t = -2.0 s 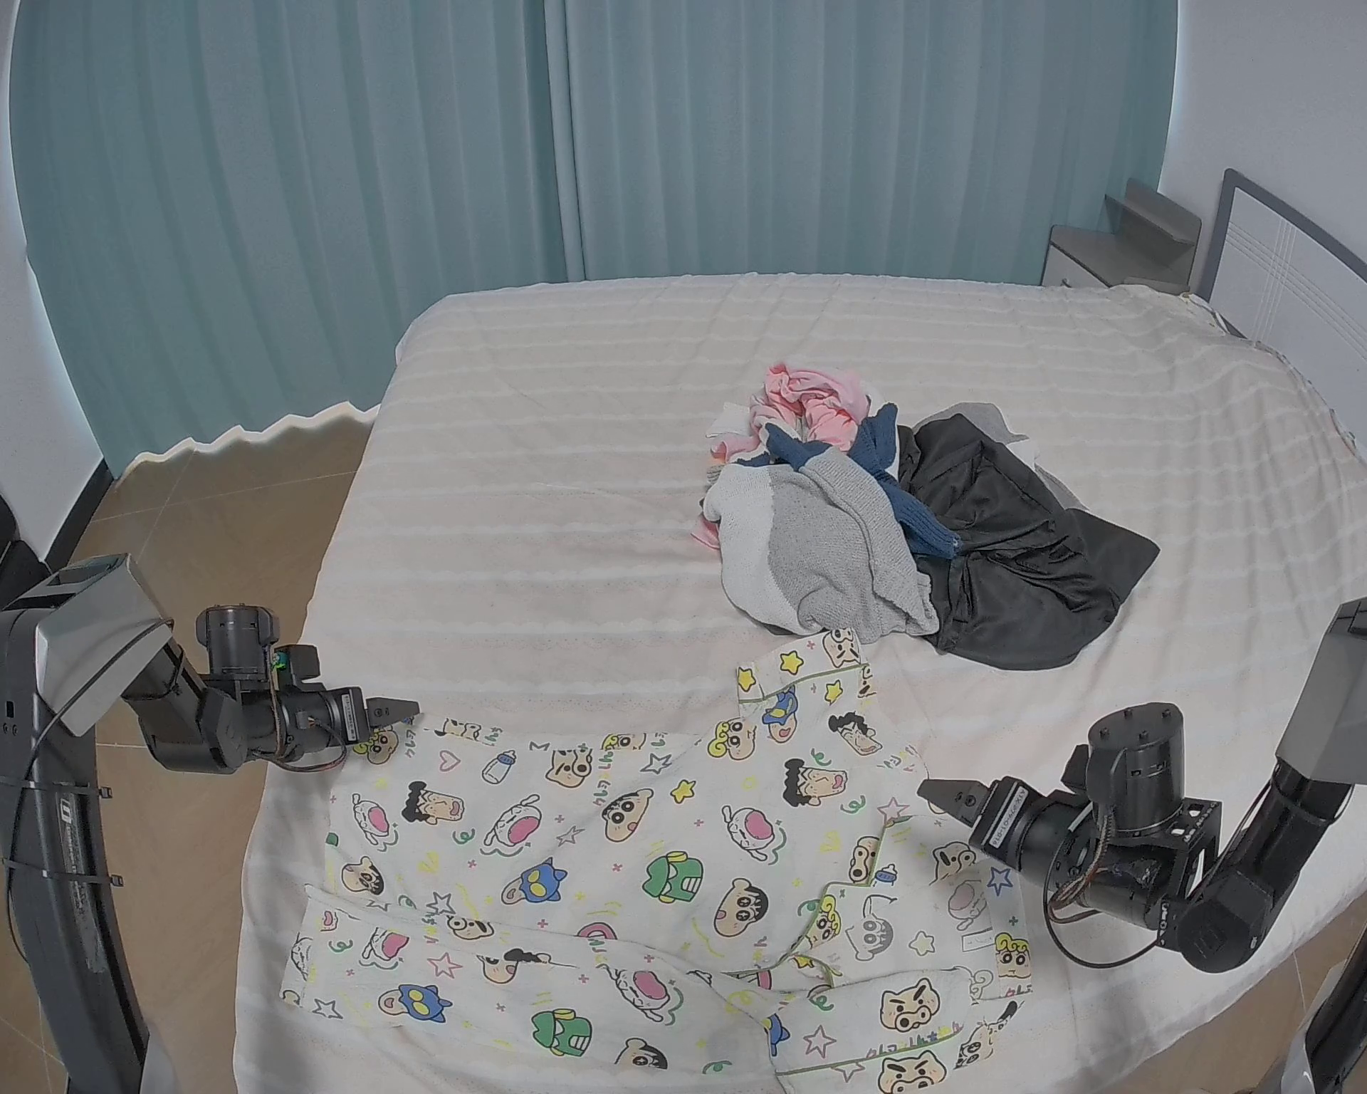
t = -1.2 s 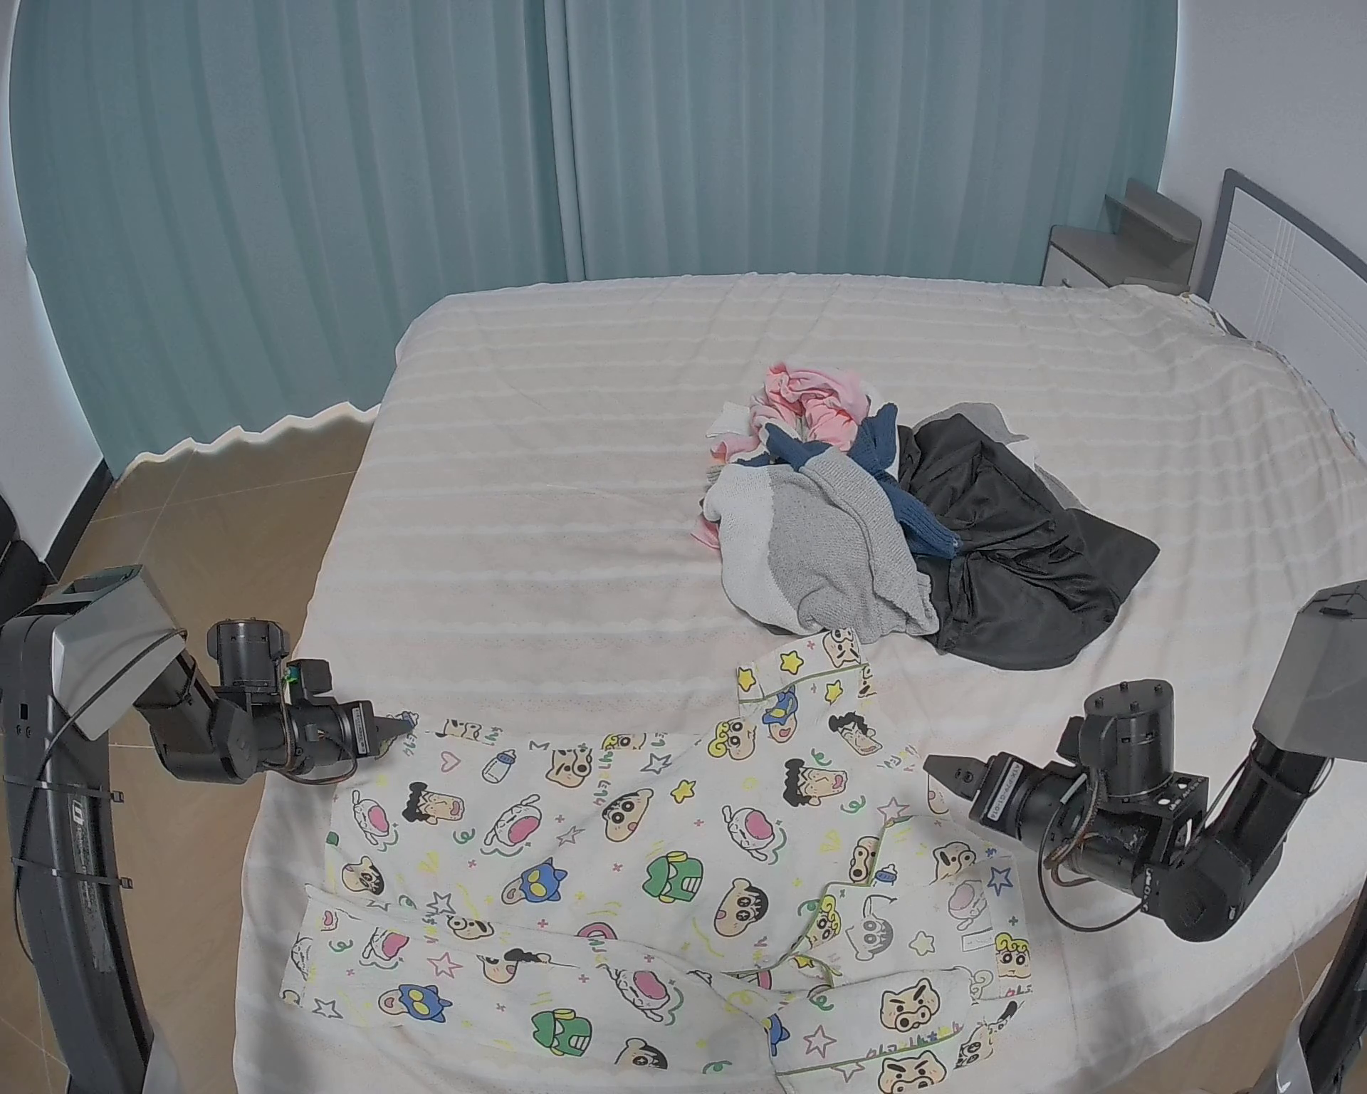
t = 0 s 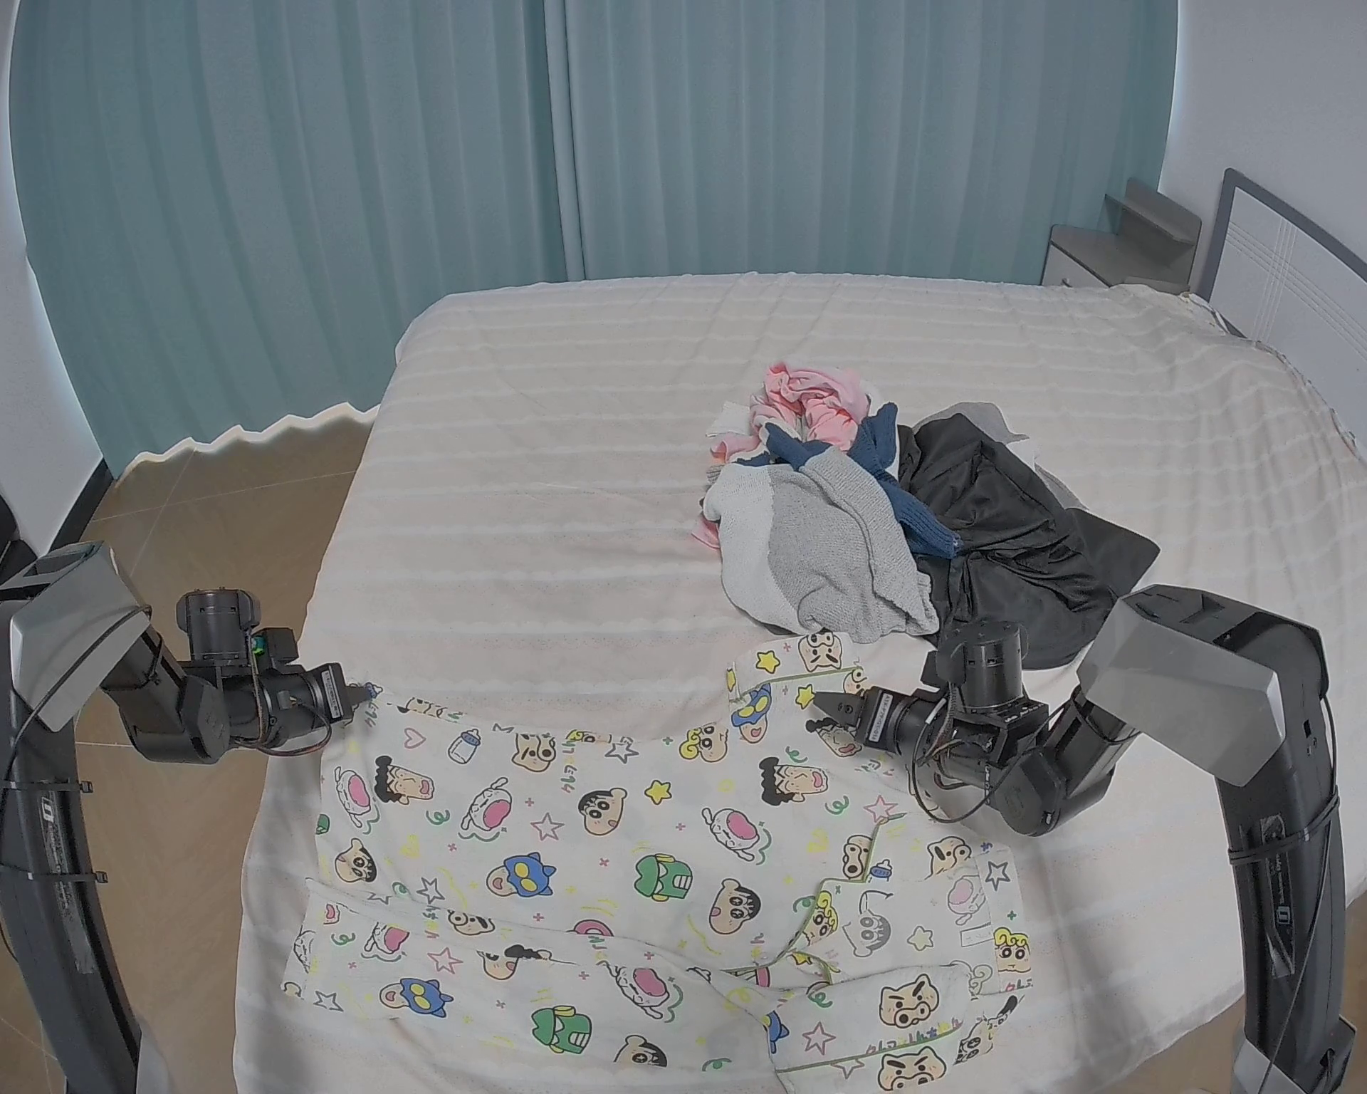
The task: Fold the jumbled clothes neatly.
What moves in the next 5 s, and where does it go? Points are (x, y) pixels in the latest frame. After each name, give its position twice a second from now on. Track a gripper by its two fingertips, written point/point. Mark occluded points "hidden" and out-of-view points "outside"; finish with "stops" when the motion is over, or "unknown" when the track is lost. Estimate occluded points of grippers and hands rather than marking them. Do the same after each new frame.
white cartoon-print pajama top: (660, 889) (660, 889) (660, 889) (659, 885) (658, 875) (658, 877) (657, 900) (657, 929) (659, 943) stops
robot's left gripper: (357, 692)/(360, 691) (358, 697)/(361, 696) (361, 699)/(364, 698) (358, 692)/(361, 691) (347, 671)/(350, 670) (335, 665)/(338, 664) (316, 711)/(319, 711) (302, 775)/(305, 776) (321, 853)/(324, 854) (330, 888)/(333, 889) (317, 898)/(362, 919)
robot's right gripper: (817, 687)/(889, 707) (805, 662)/(877, 683) (794, 658)/(863, 677) (834, 653)/(837, 653) (851, 611)/(854, 612) (861, 638)/(864, 639) (891, 727)/(894, 728) (909, 833)/(912, 833) (916, 916)/(919, 915) (922, 941)/(925, 939) (905, 971)/(949, 946)

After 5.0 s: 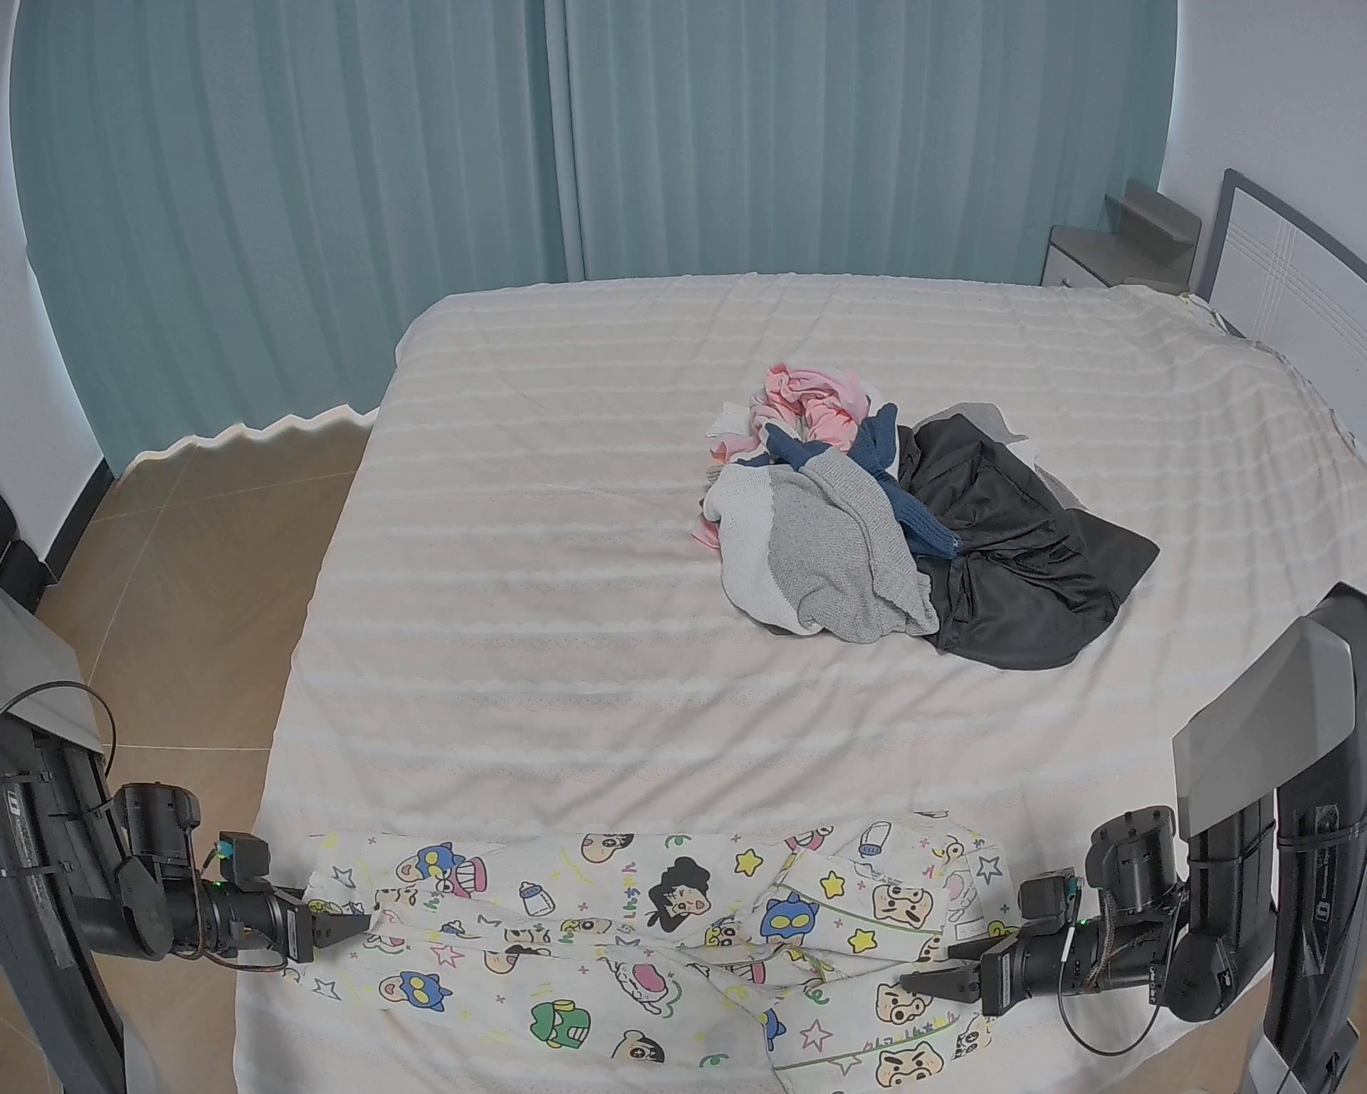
robot's left gripper: (317, 898)/(362, 919) (278, 883)/(332, 893) (219, 868)/(262, 852) (254, 874)/(254, 814) (272, 912)/(290, 891) (278, 923)/(295, 900) stops
robot's right gripper: (905, 971)/(949, 946) (929, 910)/(991, 876) (884, 883)/(951, 844) (852, 883)/(921, 847) (832, 887)/(899, 842) (831, 907)/(896, 862) (828, 916)/(890, 872) (829, 914)/(889, 874) (860, 890)/(863, 887) (848, 857)/(851, 854) (837, 832)/(842, 827)

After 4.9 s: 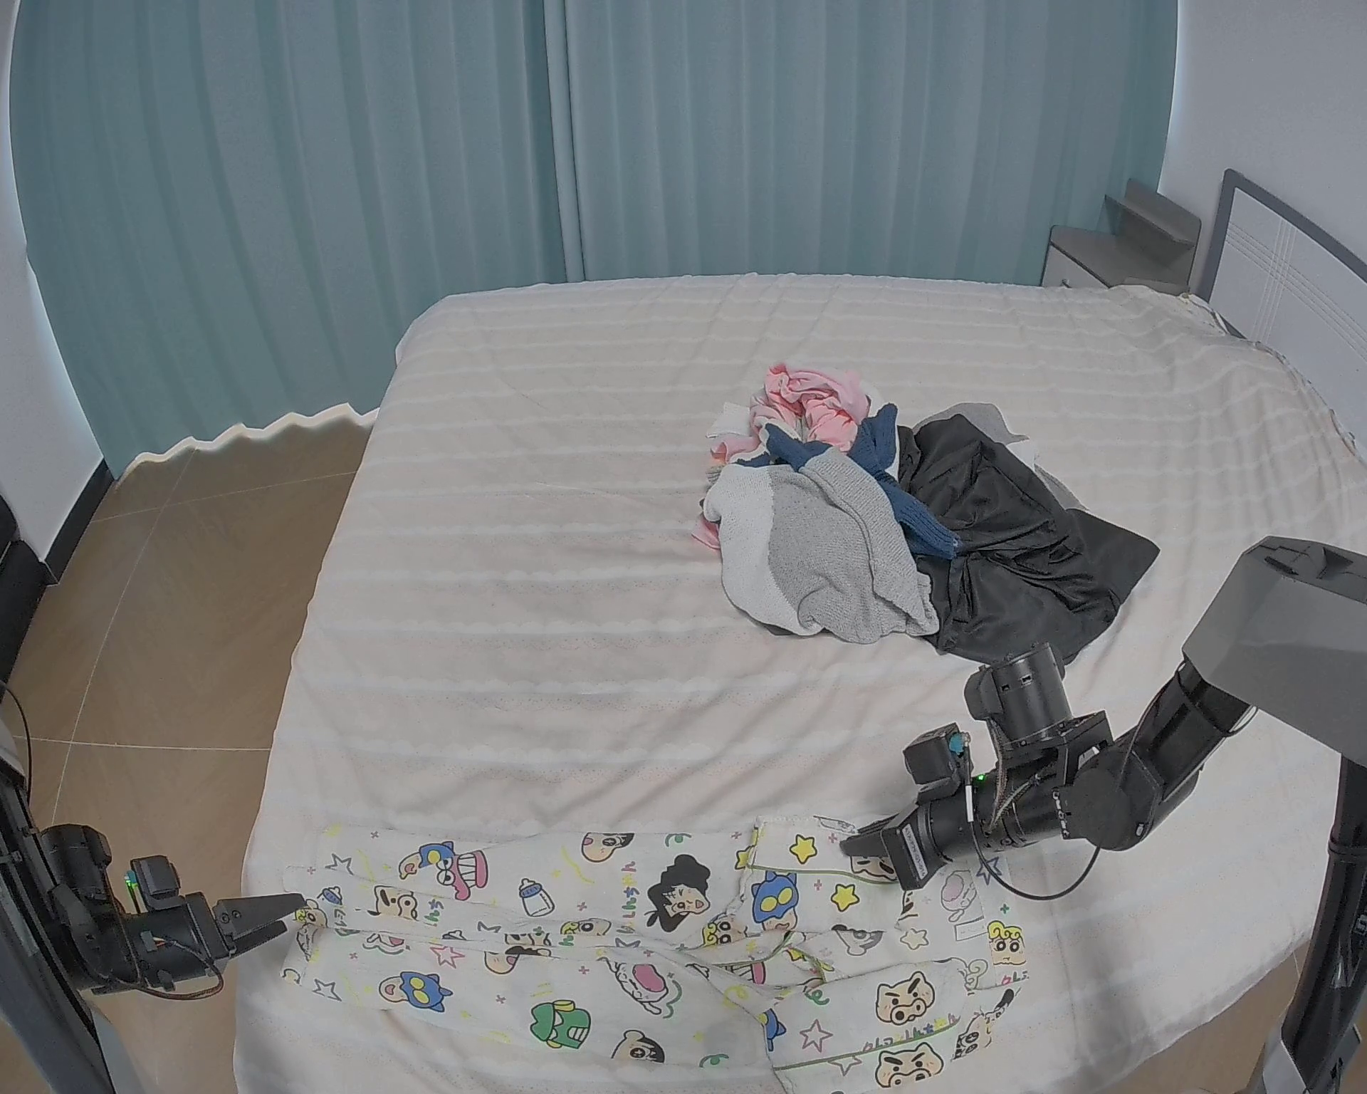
robot's left gripper: (279, 925)/(296, 902) (280, 926)/(299, 908) (281, 928)/(300, 910) (281, 928)/(300, 910) (281, 928)/(300, 910) (281, 928)/(300, 910) (281, 928)/(300, 910) (281, 928)/(300, 910) (263, 916)/(293, 904) (244, 846)/(311, 852) (283, 873)/(351, 887)
robot's right gripper: (841, 835)/(844, 833) (799, 835)/(866, 787) (826, 831)/(896, 806) (829, 855)/(898, 834) (837, 853)/(905, 833) (849, 858)/(901, 844) (883, 832)/(886, 831) (863, 832)/(907, 821) (942, 741)/(1017, 742) (1076, 715)/(1140, 719) (1101, 700)/(1156, 704)

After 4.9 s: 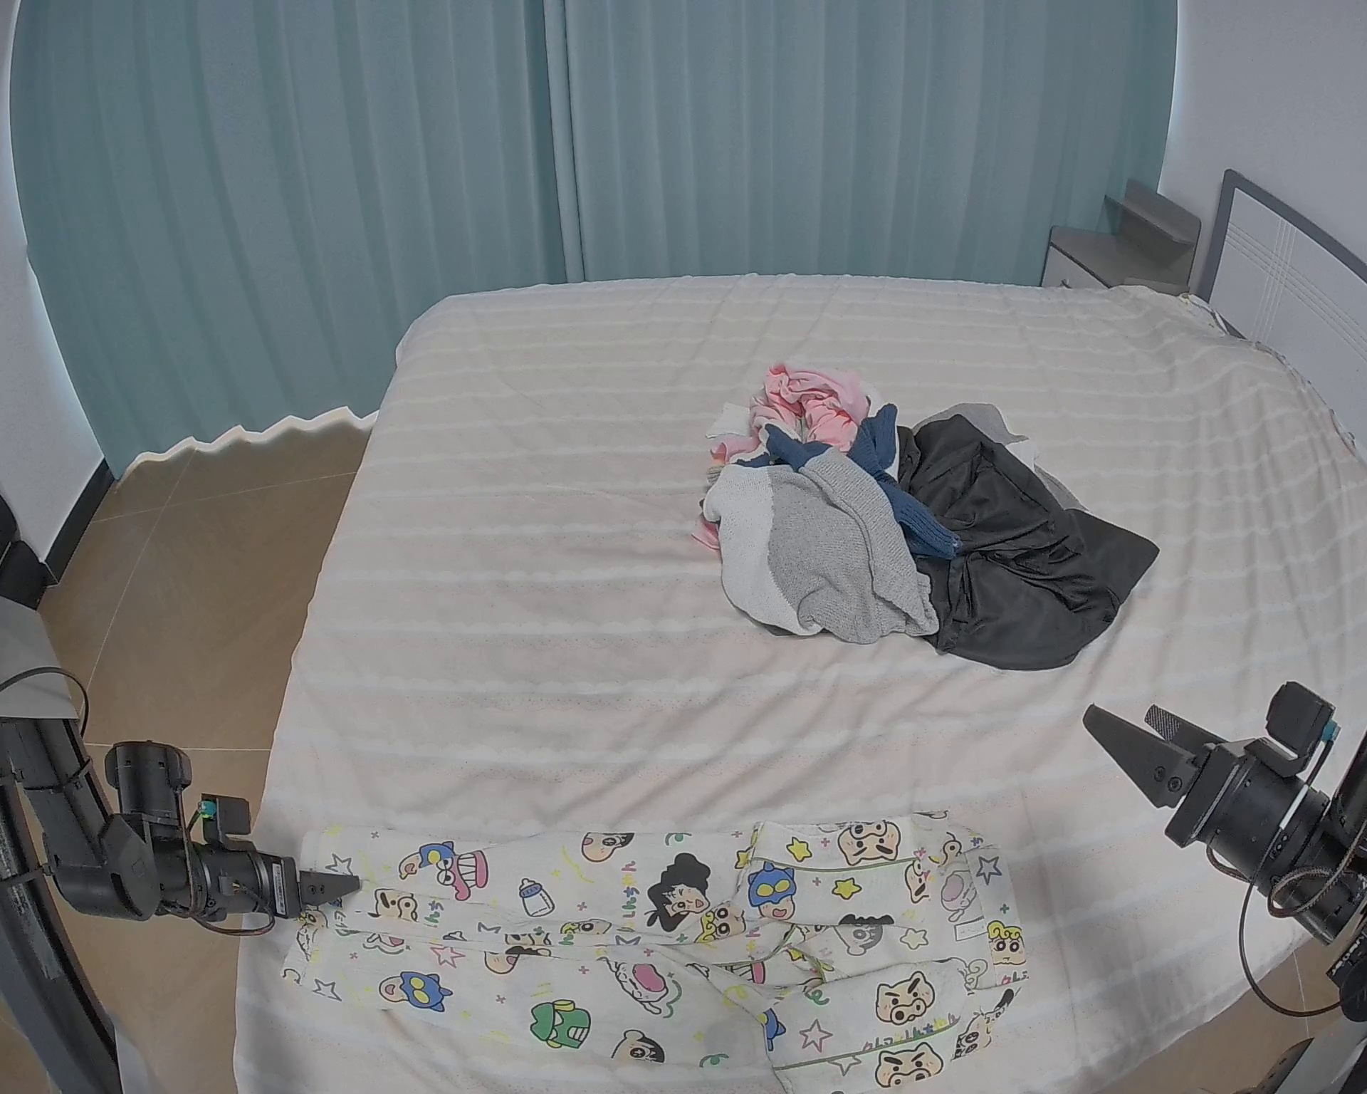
white cartoon-print pajama top: (660, 942) (660, 942) (660, 942) (660, 942) (647, 944) (604, 941) (519, 928) (435, 908) (425, 902) (454, 908) (484, 915)
robot's left gripper: (282, 866)/(350, 879) (287, 886)/(354, 903) (298, 901)/(364, 918) (332, 912)/(336, 913) (306, 893)/(309, 894) (256, 868)/(259, 868) (170, 834)/(172, 833) (91, 784)/(93, 783) (115, 750)/(117, 748) (226, 792)/(229, 792) (355, 781)/(360, 781)

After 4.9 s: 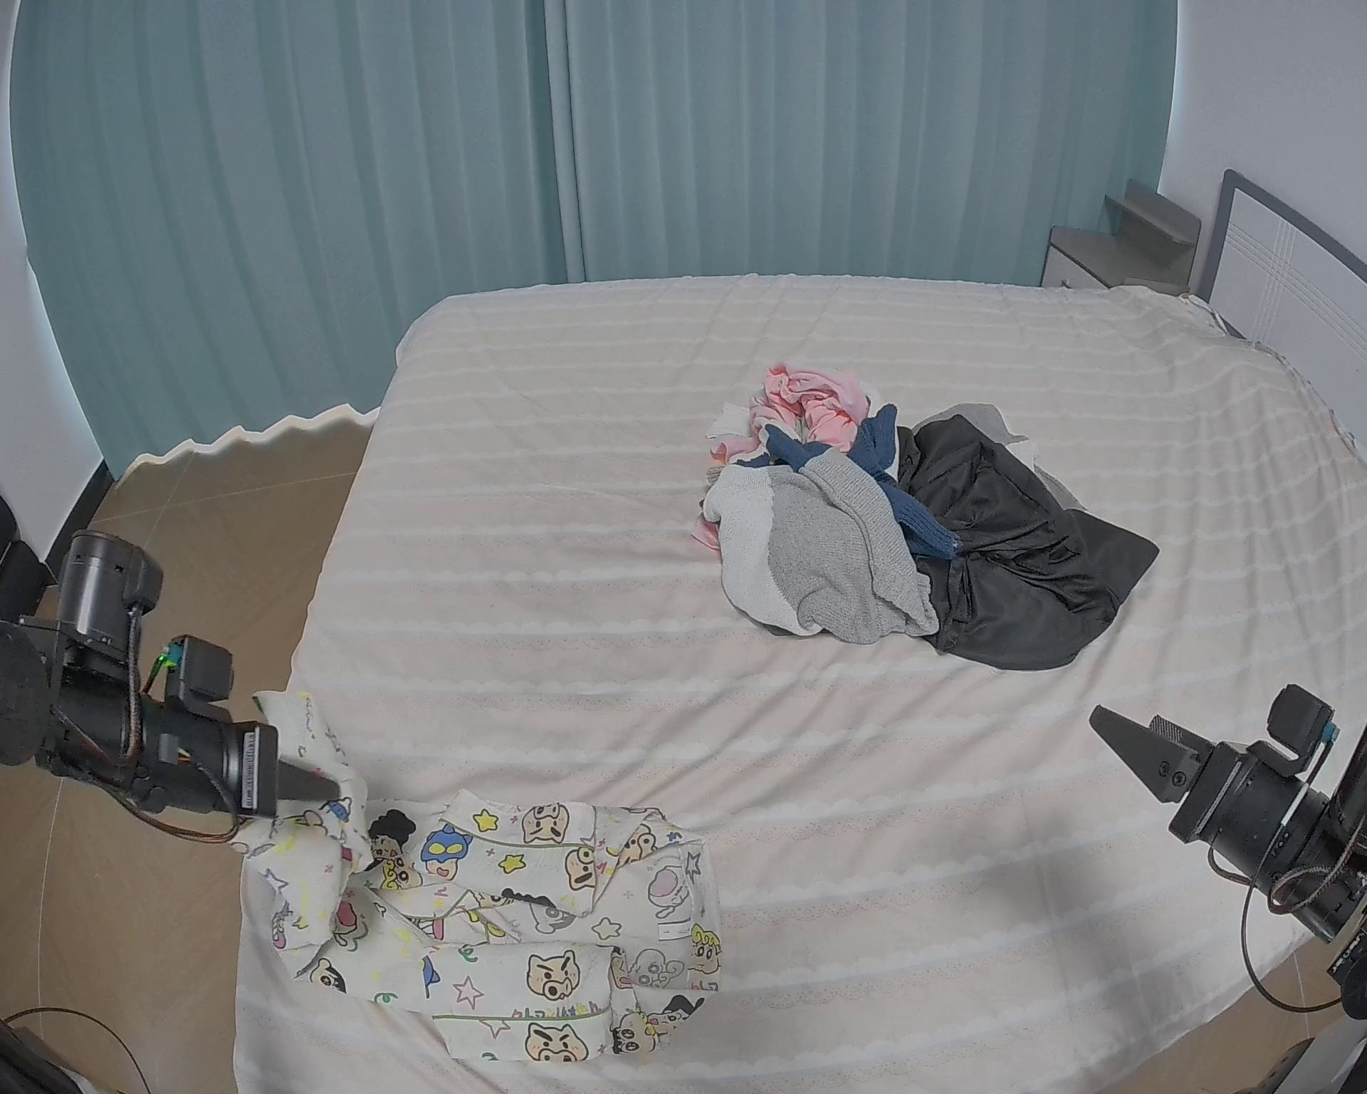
white cartoon-print pajama top: (481, 914) (495, 917) (510, 919) (523, 922) (525, 923) (525, 923) (527, 897) (528, 871) stops
robot's left gripper: (325, 792)/(329, 792) (469, 818)/(474, 818) (546, 840)/(552, 840) (541, 855)/(615, 844) (496, 844)/(593, 822) (352, 879)/(412, 846) (329, 901)/(374, 872) (315, 874)/(344, 828) (314, 887)/(339, 832) stops
robot's right gripper: (1105, 702)/(1158, 715) (1106, 701)/(1159, 714) (1106, 701)/(1158, 714) (1105, 701)/(1158, 714) (1103, 704)/(1155, 717) (1000, 765)/(1063, 757) (712, 739)/(813, 733) (584, 816)/(687, 818) (543, 866)/(643, 863) (534, 890)/(633, 884) (520, 911)/(618, 901)

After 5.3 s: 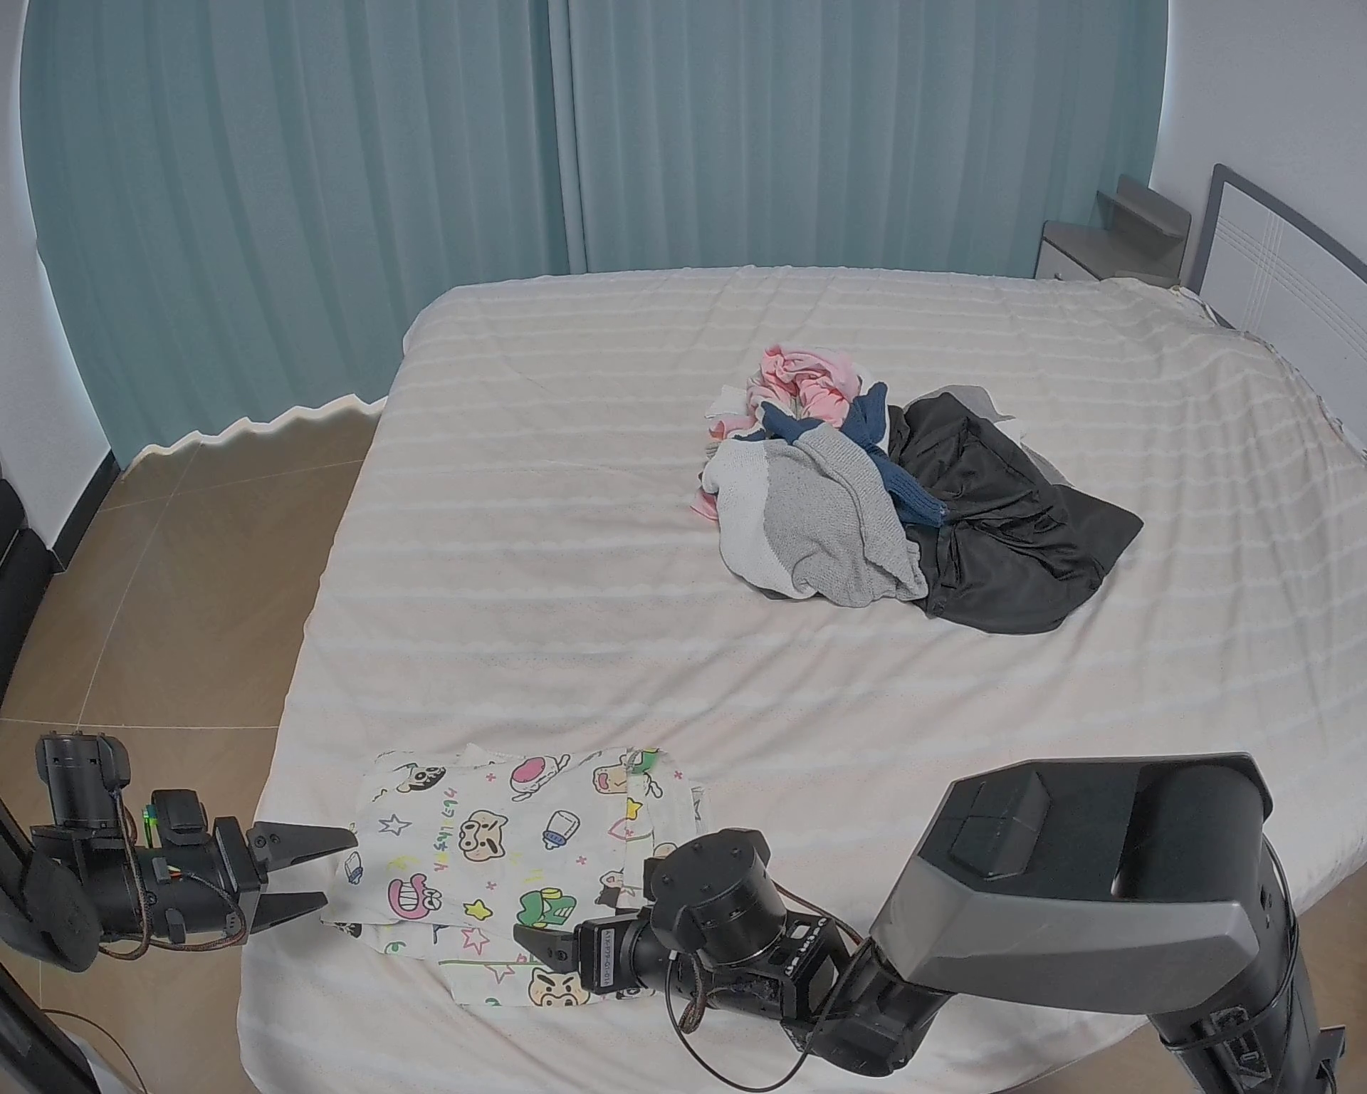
robot's right gripper: (516, 916)/(614, 906) (576, 922)/(587, 921) (619, 935)/(623, 935) (666, 938)/(671, 937) (609, 914)/(673, 908) (559, 888)/(657, 880) (551, 880)/(648, 874) (527, 893)/(623, 884) (579, 895)/(589, 894) (610, 907)/(615, 906) (650, 918)/(655, 917)

